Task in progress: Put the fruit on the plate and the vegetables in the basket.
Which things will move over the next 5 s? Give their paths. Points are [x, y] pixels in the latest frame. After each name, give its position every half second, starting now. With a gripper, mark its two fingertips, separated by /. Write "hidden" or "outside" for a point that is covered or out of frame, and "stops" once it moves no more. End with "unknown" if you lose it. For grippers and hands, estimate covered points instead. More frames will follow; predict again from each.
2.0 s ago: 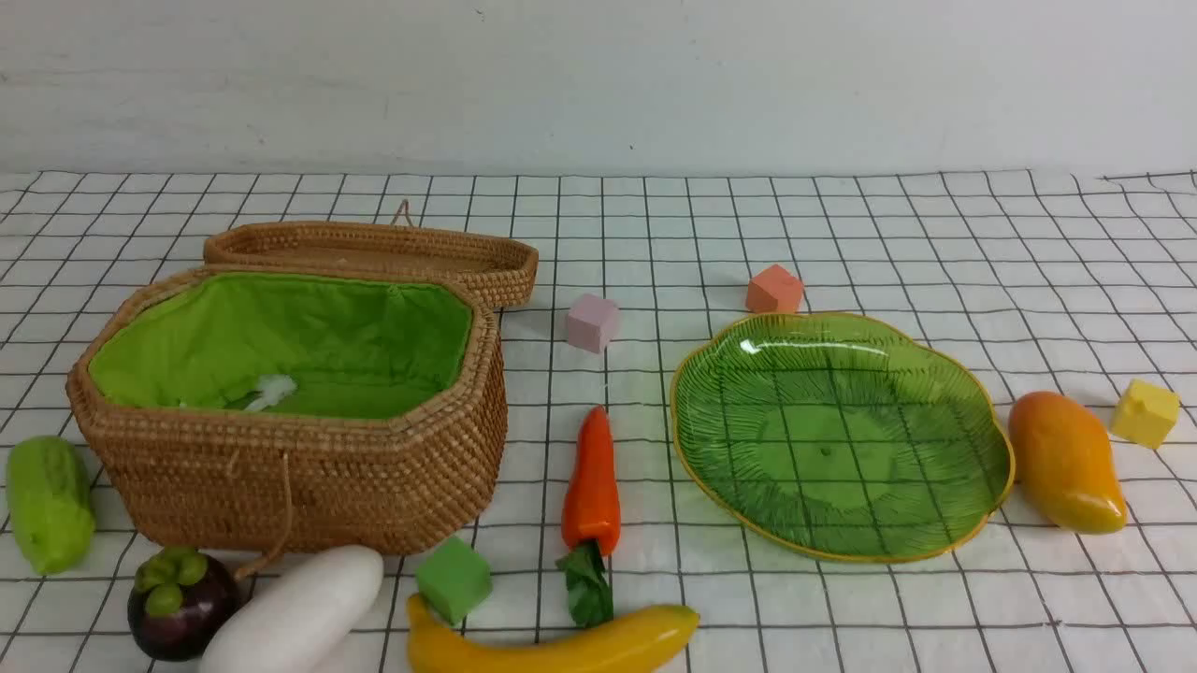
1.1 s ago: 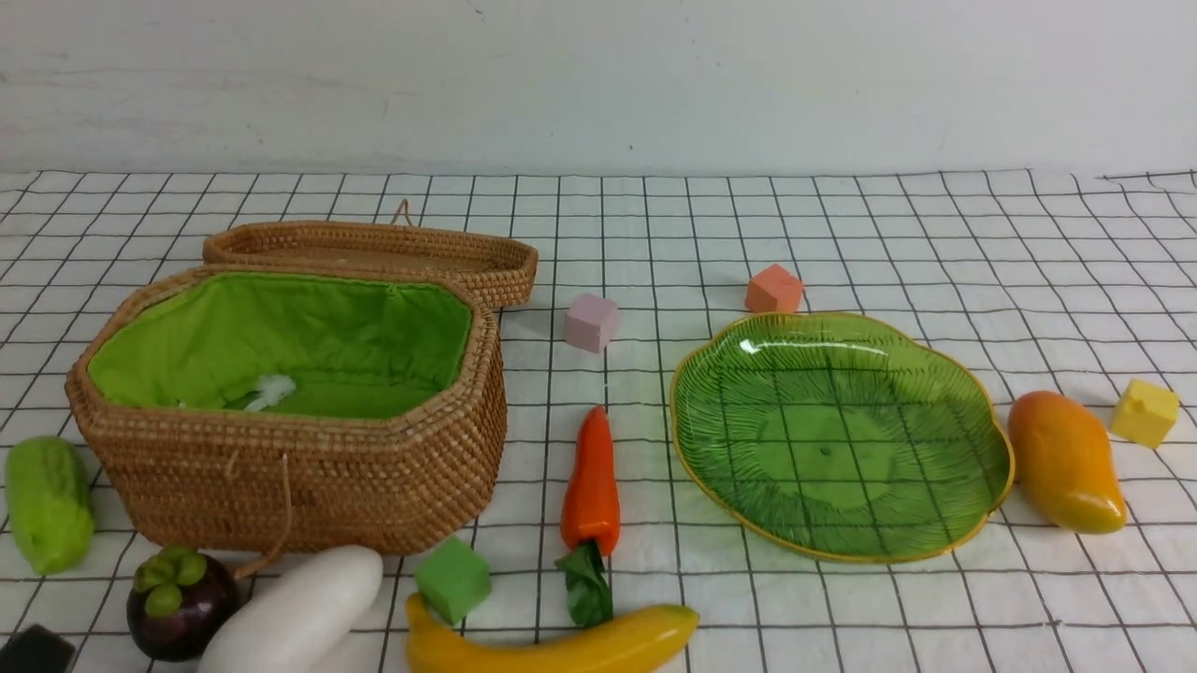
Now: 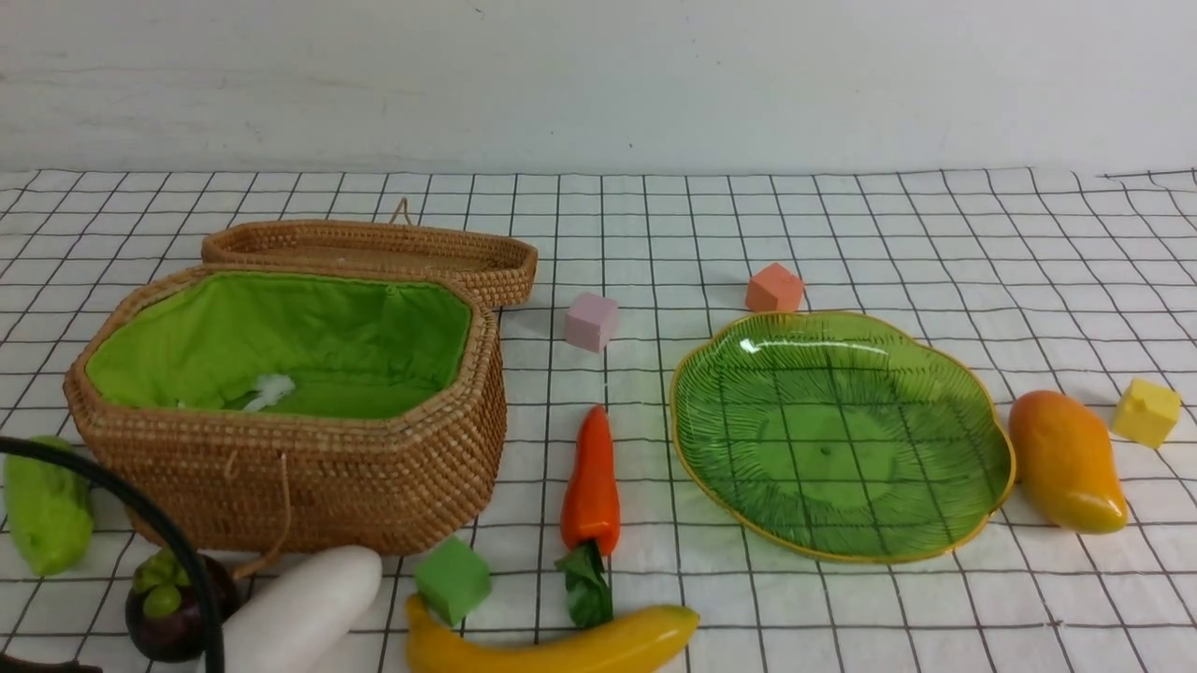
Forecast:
green cucumber: [51, 503] [51, 503] [51, 503] [51, 503] [54, 504] [44, 457] [15, 336] [235, 239] [362, 323] [404, 369] [407, 381]
robot's left gripper: outside outside outside outside/[21, 477] outside/[72, 493] [4, 566]/[80, 534] outside/[43, 512] [230, 246]/[281, 288] [278, 273]/[316, 337] [278, 271]/[291, 279] [251, 624]/[277, 645]

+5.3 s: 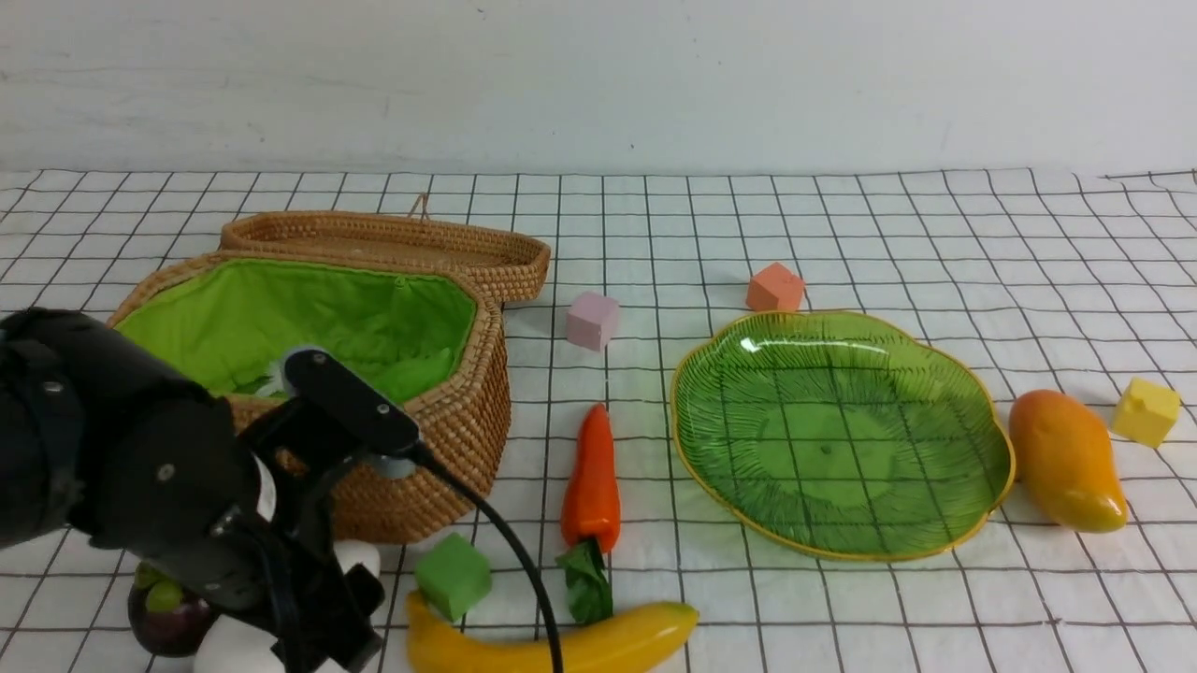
white radish: [290, 611] [296, 625] [311, 487] [329, 307] [303, 374] [303, 374] [303, 374] [303, 374] [303, 374] [303, 374] hidden
purple mangosteen: [183, 598] [180, 597] [178, 596] [178, 596] [178, 596] [178, 596] [178, 596] [178, 596] [184, 604] [191, 611] [445, 525]
robot's left gripper: [281, 570]/[346, 636] [280, 615]/[335, 668] [277, 518]/[330, 586] [311, 249]/[325, 334] [272, 213]/[307, 322] [197, 528]/[197, 528] [153, 622]/[165, 622] [95, 557]/[206, 582] [146, 599]/[220, 628] [142, 617]/[215, 644] [187, 504]/[270, 544]

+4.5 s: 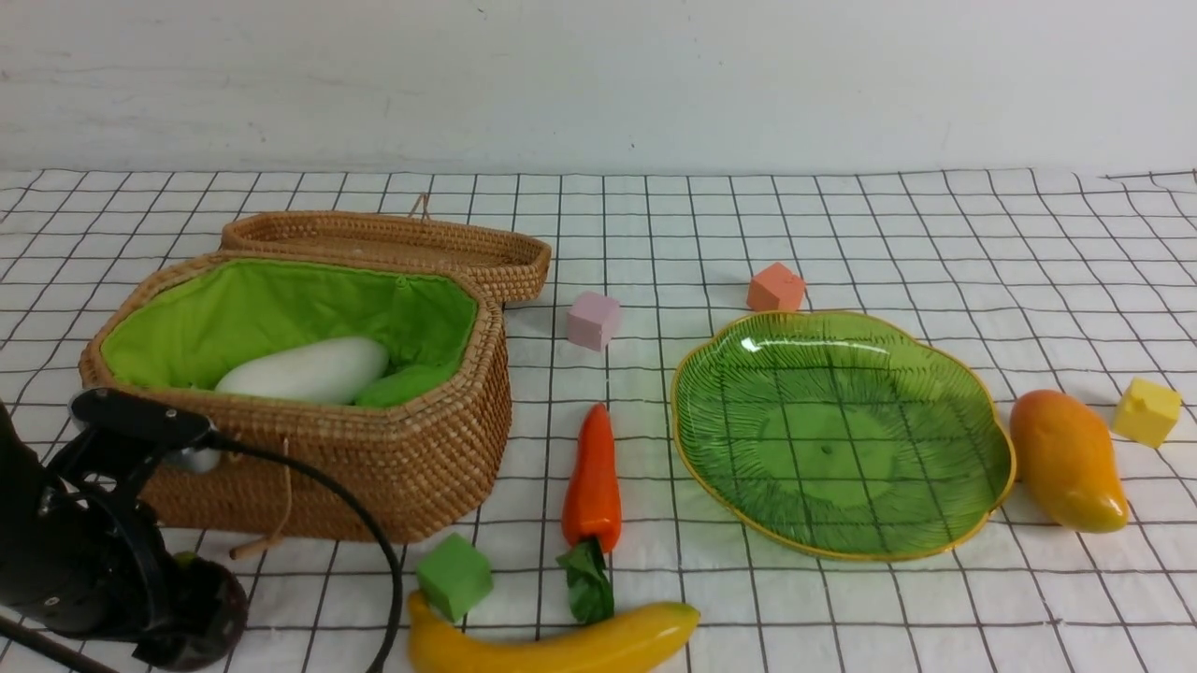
purple mangosteen: [191, 611] [445, 525] [699, 439] [844, 403] [832, 435] [829, 445] [831, 446] [832, 447] hidden hidden [830, 439]
yellow banana: [552, 647] [552, 647] [552, 647] [552, 647] [552, 647] [552, 647] [552, 647] [572, 633] [674, 564] [824, 461] [850, 470]
robot's left gripper: [142, 617]/[215, 644] [187, 504]/[270, 544] [702, 378]/[771, 431] [815, 380]/[869, 426] [790, 394]/[861, 454] [741, 242]/[746, 245] [482, 660]/outside [535, 646]/outside [539, 661]/outside [840, 418]/[857, 469] [879, 454]/[896, 500]

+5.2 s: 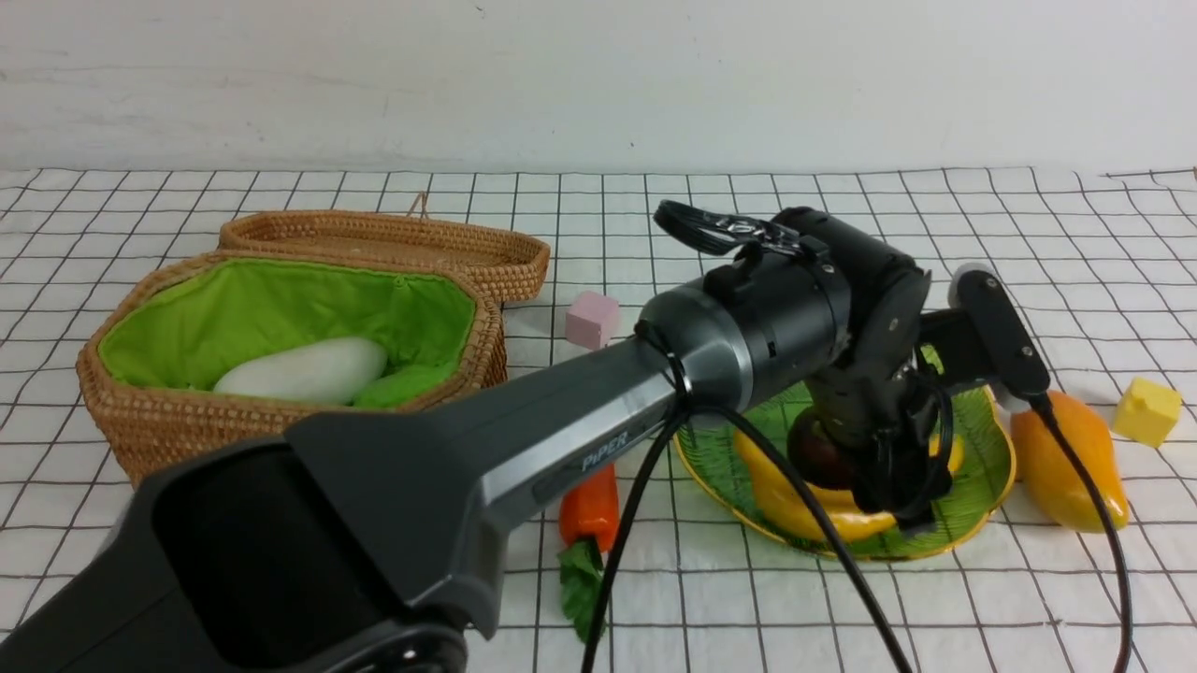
orange carrot with leaves: [591, 509] [591, 509] [591, 509] [585, 498] [608, 479] [619, 475] [628, 415] [357, 329] [282, 333] [328, 370] [331, 370]
robot's left gripper: [881, 426]/[910, 499] [804, 329]/[822, 344] [611, 489]/[663, 524] [585, 506]/[651, 539] [578, 494]/[643, 529] [586, 489]/[643, 520] [602, 432]/[654, 462] [301, 294]/[327, 352] [200, 277]/[213, 335] [196, 257]/[267, 300] [120, 432]/[120, 432]
robot's right gripper: outside outside outside outside outside outside outside outside outside outside [1144, 367]/[1195, 360]

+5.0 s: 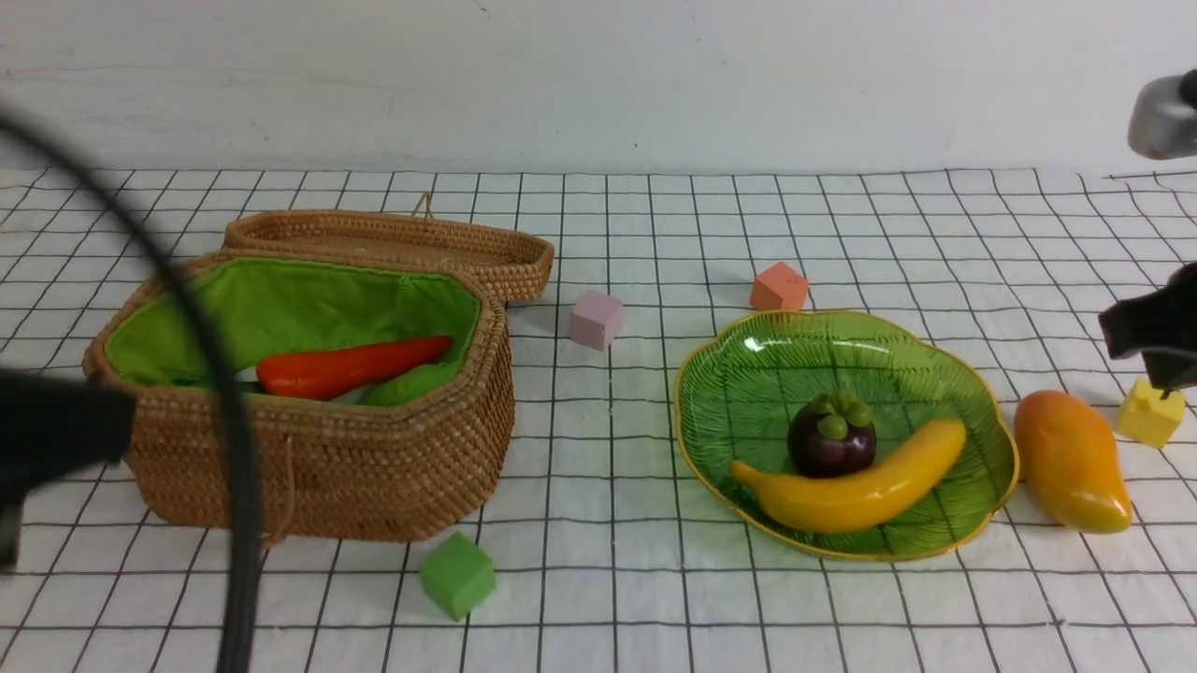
orange mango: [1068, 462] [1072, 460] [1059, 451] [978, 419] [897, 386] [877, 378] [871, 375] stops
robot's left gripper: [120, 432]/[120, 432] [155, 659]/[155, 659] [166, 642]/[166, 642] [158, 663]/[158, 663] [141, 627]/[141, 628] outside [149, 561]/[150, 562] [177, 621]/[180, 623] [178, 623]/[182, 626] [180, 630]/[185, 634] [186, 638]/[193, 644]
robot's right gripper: [1144, 367]/[1195, 360] [1090, 442]/[1155, 453] [1014, 476]/[1096, 493] [1025, 425]/[1099, 442] [852, 373]/[921, 369] [1034, 321]/[1088, 312] outside outside outside outside outside

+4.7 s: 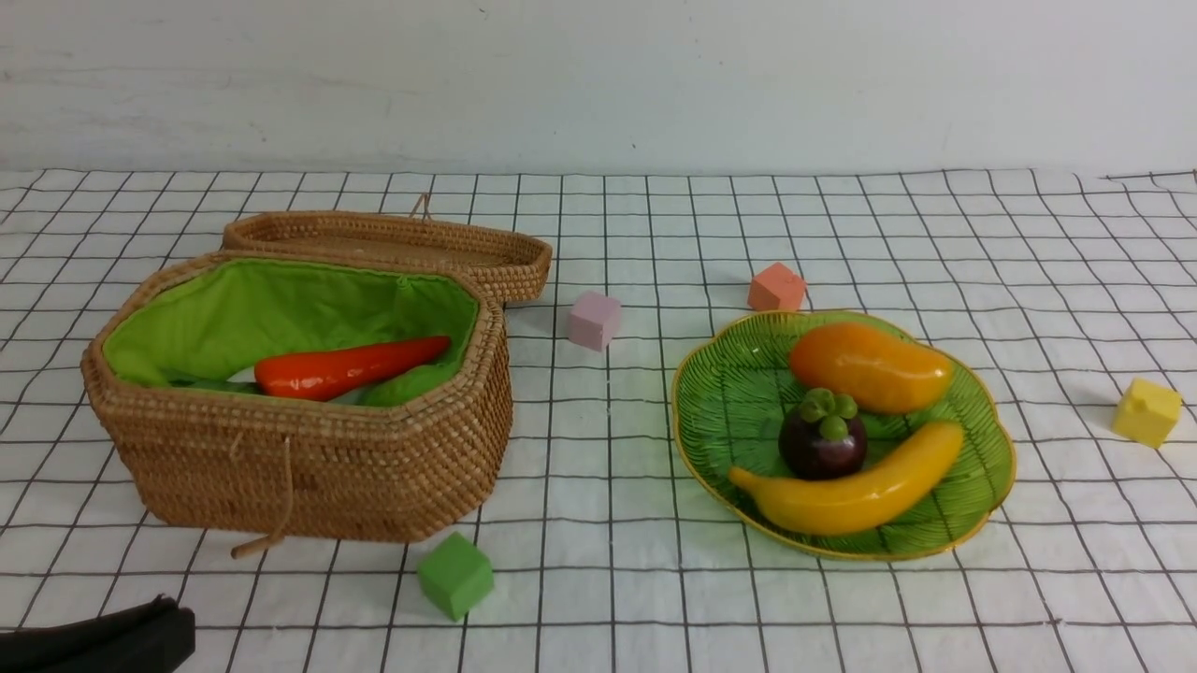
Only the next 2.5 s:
robot's left gripper: [180, 631]/[186, 635] [190, 640]/[197, 646] outside outside stops

